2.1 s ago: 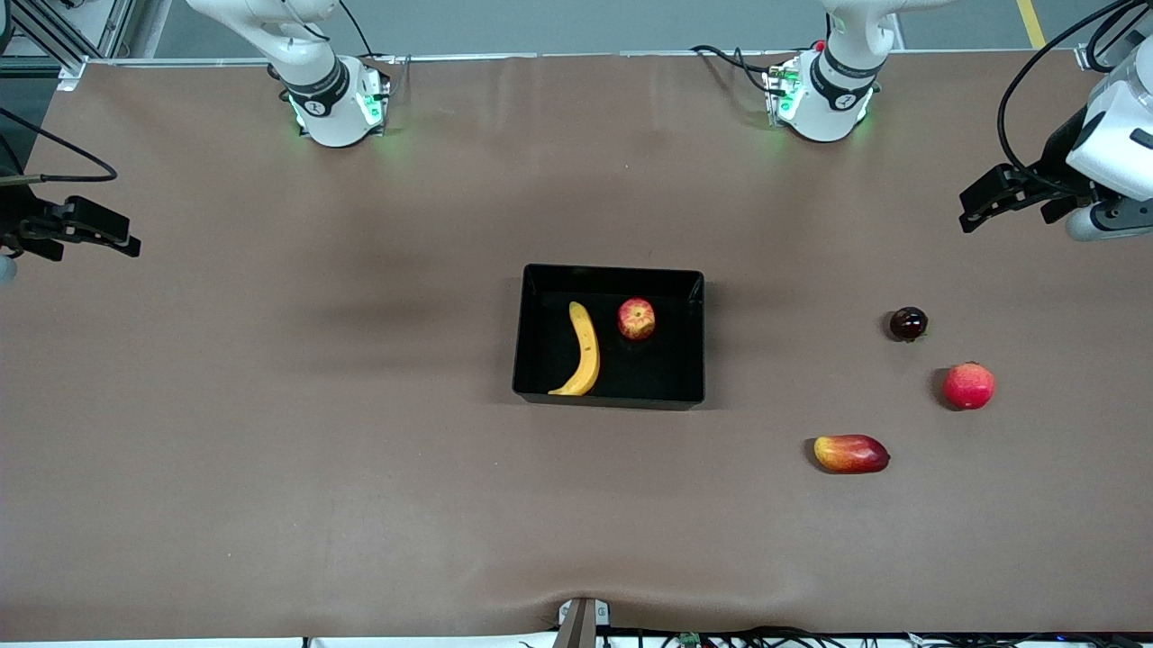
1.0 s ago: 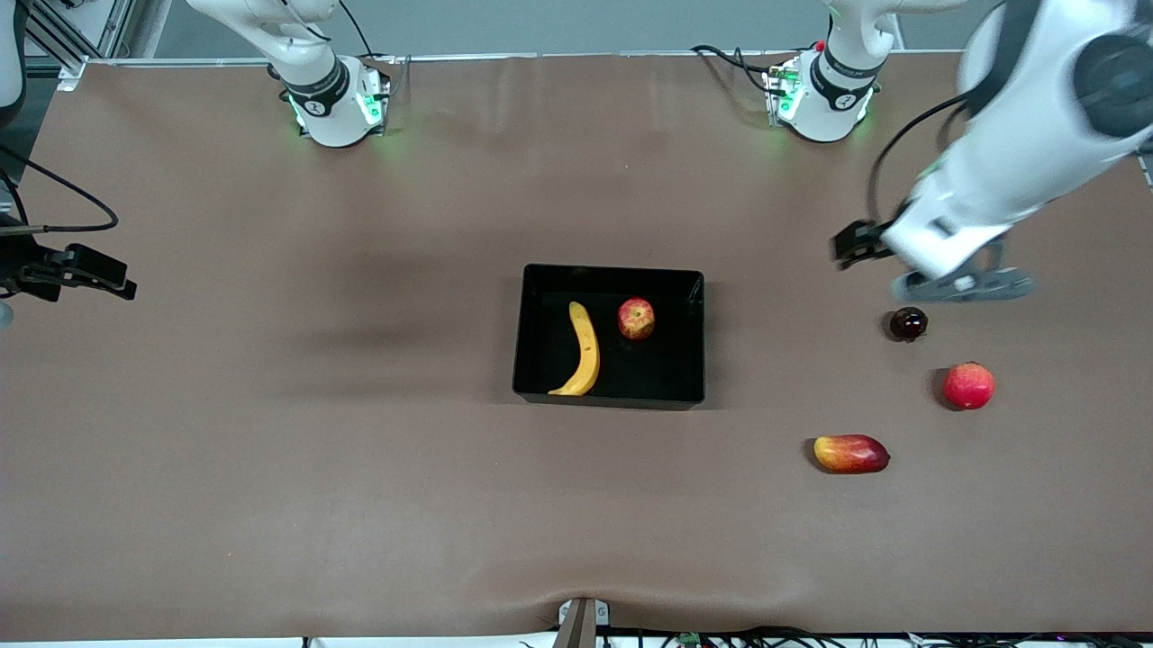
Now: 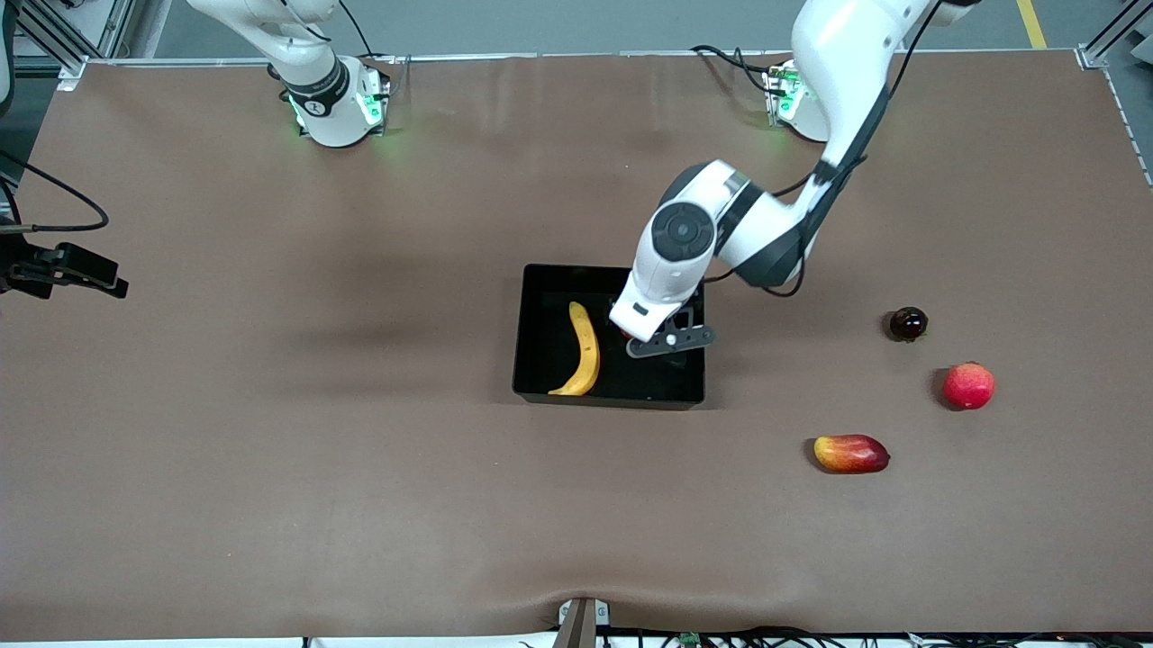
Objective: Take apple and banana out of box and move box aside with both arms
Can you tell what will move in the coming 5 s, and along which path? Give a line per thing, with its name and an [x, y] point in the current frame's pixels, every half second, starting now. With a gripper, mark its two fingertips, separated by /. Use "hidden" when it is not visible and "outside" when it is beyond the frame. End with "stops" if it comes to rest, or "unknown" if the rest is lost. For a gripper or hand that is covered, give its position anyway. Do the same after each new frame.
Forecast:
red-yellow apple: [636, 319] [673, 333] [710, 348] [747, 363] [789, 368] [831, 372] [858, 375] stops
robot's left gripper: [621, 322]/[671, 313] [611, 322]/[655, 316] [623, 331]/[656, 326] [724, 359]/[763, 350] [831, 365]/[868, 360] [847, 374]/[881, 370] [846, 390]/[896, 385] [739, 362]/[792, 360] [616, 335]/[667, 335] [573, 340]/[620, 344] [556, 336]/[599, 340]
robot's right gripper: [52, 291]/[122, 291] [55, 292]/[124, 291] [55, 291]/[124, 291] [56, 296]/[124, 296] [64, 299]/[132, 299] [65, 300]/[133, 299] [62, 300]/[130, 299] [63, 301]/[131, 300] [71, 304]/[138, 303] [88, 314]/[152, 313] [128, 315]/[186, 314]

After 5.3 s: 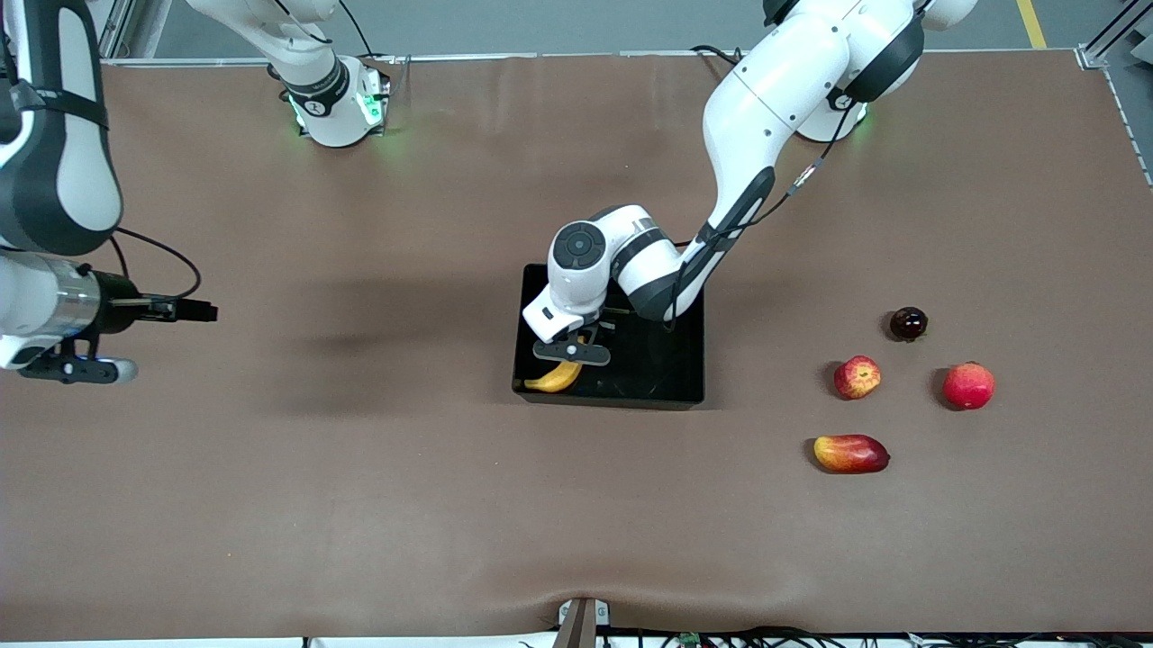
yellow banana: [568, 351] [586, 360] [687, 389] [822, 425] [933, 451] [935, 464] stops
black open box: [609, 337] [606, 338] [605, 338] [605, 338] [605, 338] [604, 349] [533, 361] [434, 368] [310, 353] [258, 334] [254, 331]
robot's left gripper: [565, 340]/[586, 343] [575, 343]/[594, 344] [677, 363]/[700, 363] [859, 406]/[883, 407] [927, 442]/[949, 440] [924, 456]/[943, 454] [923, 461]/[960, 455] [966, 466]/[1025, 458] [1021, 401]/[1092, 389] [1016, 324]/[1093, 315] [1017, 255]/[1093, 248]
robot's right gripper: [158, 309]/[213, 313] [199, 292]/[252, 298] [305, 303]/[354, 311] [434, 305]/[482, 314] [497, 319]/[537, 325] [521, 328]/[526, 328] [475, 328]/[477, 328] [353, 339]/[355, 339] [227, 337]/[229, 337] [171, 324]/[173, 324] [177, 324]/[181, 324]

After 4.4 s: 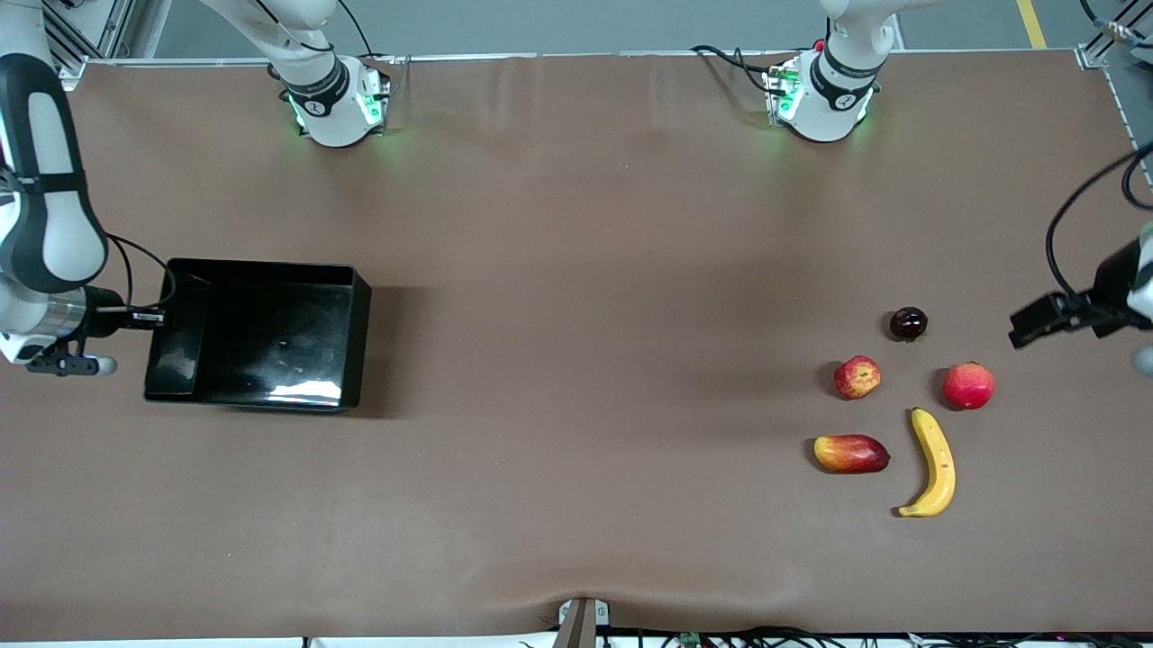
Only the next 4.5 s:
robot's left gripper: [1018, 342]/[1094, 331] [1022, 263]/[1099, 256] [1008, 237]/[1083, 231] [995, 234]/[1070, 229] [994, 232]/[1069, 227] [988, 226]/[1064, 222] stops
robot's right gripper: [178, 324]/[180, 324] [178, 324]/[180, 324] [150, 334]/[179, 333] [37, 375]/[104, 360] [63, 364]/[132, 339] [63, 291]/[131, 272] [59, 236]/[128, 219] [61, 240]/[134, 222] [58, 239]/[131, 222] [71, 233]/[142, 225]

